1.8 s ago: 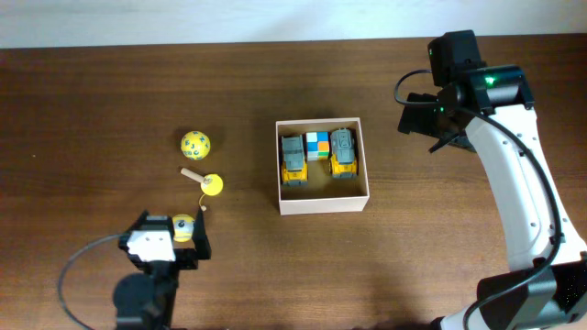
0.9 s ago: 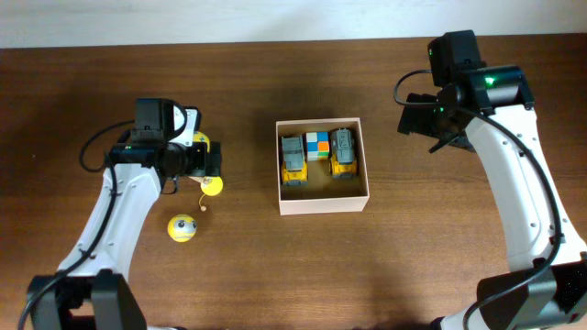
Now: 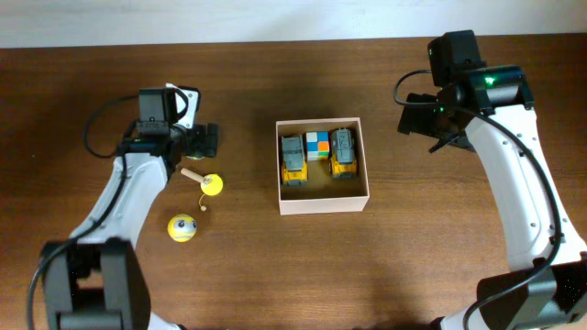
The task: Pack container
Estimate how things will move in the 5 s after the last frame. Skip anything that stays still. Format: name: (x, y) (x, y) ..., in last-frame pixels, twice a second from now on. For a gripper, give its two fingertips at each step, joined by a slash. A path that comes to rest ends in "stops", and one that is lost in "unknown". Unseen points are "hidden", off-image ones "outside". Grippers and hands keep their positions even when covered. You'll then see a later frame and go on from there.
robot's left gripper: (172, 129)/(213, 134) (178, 135)/(217, 141) (178, 141)/(217, 144) (177, 138)/(210, 141) (180, 145)/(212, 148) (181, 145)/(211, 147) (186, 148)/(206, 149) (185, 131)/(206, 132) (240, 147)/(260, 157) (286, 167)/(302, 183) (298, 172)/(311, 187)

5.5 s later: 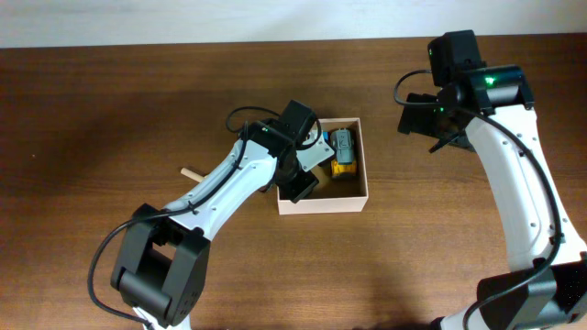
robot's left gripper: (295, 178)/(308, 192) (290, 173)/(308, 195) (295, 159)/(314, 181) (285, 158)/(305, 181) (276, 163)/(296, 185) (281, 165)/(301, 187) (281, 165)/(303, 189) (282, 163)/(305, 187) (232, 148)/(267, 166) (148, 179)/(195, 178) (161, 210)/(205, 205)

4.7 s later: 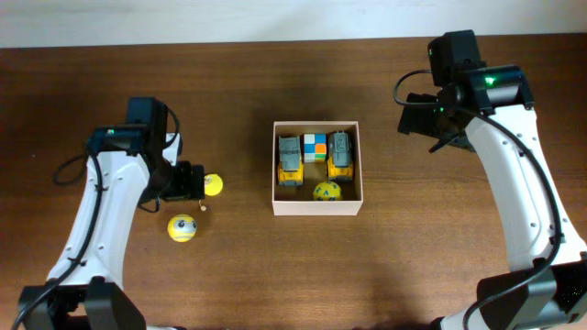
yellow ball with cartoon eyes: (182, 227) (182, 227) (182, 227) (182, 227) (185, 227) (187, 225) (192, 219) (221, 188) (267, 170) (293, 177) hidden
robot's left gripper: (154, 198)/(199, 193) (164, 216)/(207, 209) (170, 223)/(211, 215) (170, 226)/(211, 219) (173, 230)/(206, 224) (180, 228)/(198, 225) (184, 223)/(202, 219) (214, 184)/(231, 184) (273, 154)/(288, 163) (289, 171)/(303, 184) (285, 175)/(299, 189)

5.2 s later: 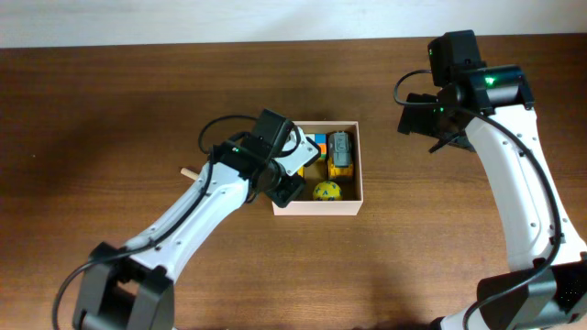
robot's left gripper: (286, 179)/(300, 192) (284, 178)/(303, 197) (287, 165)/(307, 184) (237, 143)/(266, 152) (161, 159)/(192, 137) (180, 184)/(199, 155) (185, 188)/(200, 160) (187, 192)/(202, 165) (173, 191)/(185, 163) (177, 190)/(192, 163) (180, 220)/(198, 193)

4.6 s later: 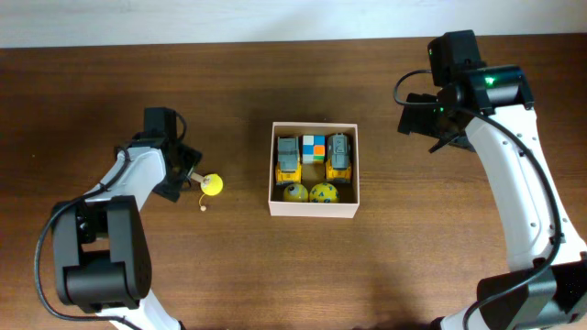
yellow rattle drum with wooden handle: (205, 183) (208, 185) (214, 182) (214, 182) (215, 182) (214, 182) (213, 182) (210, 183) (211, 182) (212, 184) (227, 166)
robot's left gripper: (178, 194)/(193, 168) (180, 221)/(198, 192) (176, 215)/(206, 189) (177, 202)/(215, 185) (187, 196)/(220, 181) (197, 200)/(223, 185) (198, 197)/(220, 186) (202, 200)/(217, 194) (208, 195)/(214, 192) (210, 195)/(215, 193) (223, 174)/(228, 173)

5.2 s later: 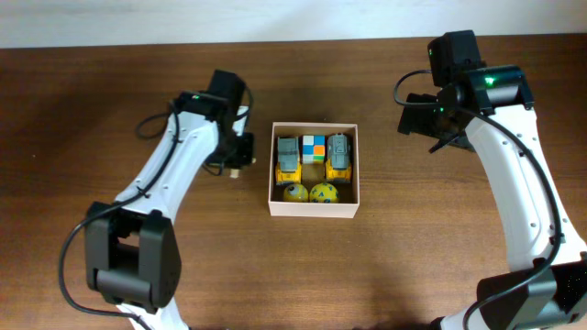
yellow rattle drum with wooden handle: (237, 153) hidden (315, 181) (328, 178) (330, 181) (341, 186) (346, 188) stops
robot's left gripper: (238, 162)/(243, 163) (282, 176)/(286, 179) (300, 186)/(303, 190) (315, 182)/(317, 186) (320, 183)/(323, 187) (315, 177)/(329, 203) (317, 172)/(333, 199) (319, 143)/(343, 164) (323, 141)/(339, 150) (342, 153)/(357, 162) (340, 152)/(354, 161)

